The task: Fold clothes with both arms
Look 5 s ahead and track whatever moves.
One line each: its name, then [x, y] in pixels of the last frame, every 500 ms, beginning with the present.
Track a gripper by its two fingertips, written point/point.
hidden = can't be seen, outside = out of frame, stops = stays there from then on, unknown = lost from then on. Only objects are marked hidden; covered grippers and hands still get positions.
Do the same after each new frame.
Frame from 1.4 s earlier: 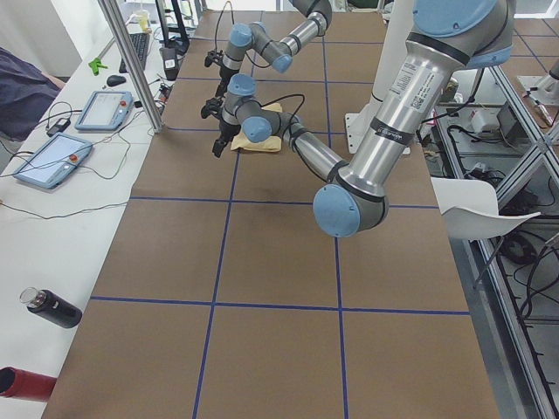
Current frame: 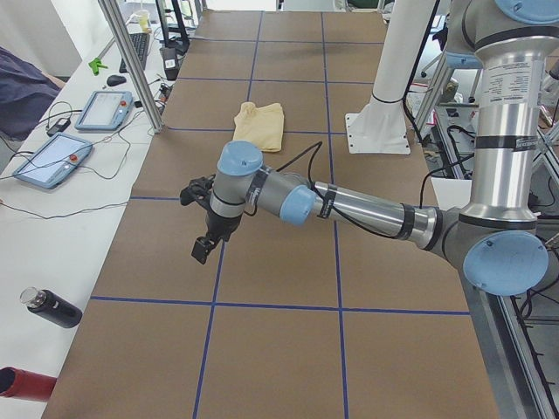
robot's left gripper: [202, 263]/[224, 242] [222, 288]/[240, 263] [234, 287]/[250, 260] [242, 295]/[256, 266] [251, 307]/[262, 277] [255, 310]/[266, 280] stops
robot's right gripper: [281, 10]/[279, 1] [297, 8]/[296, 0] stops

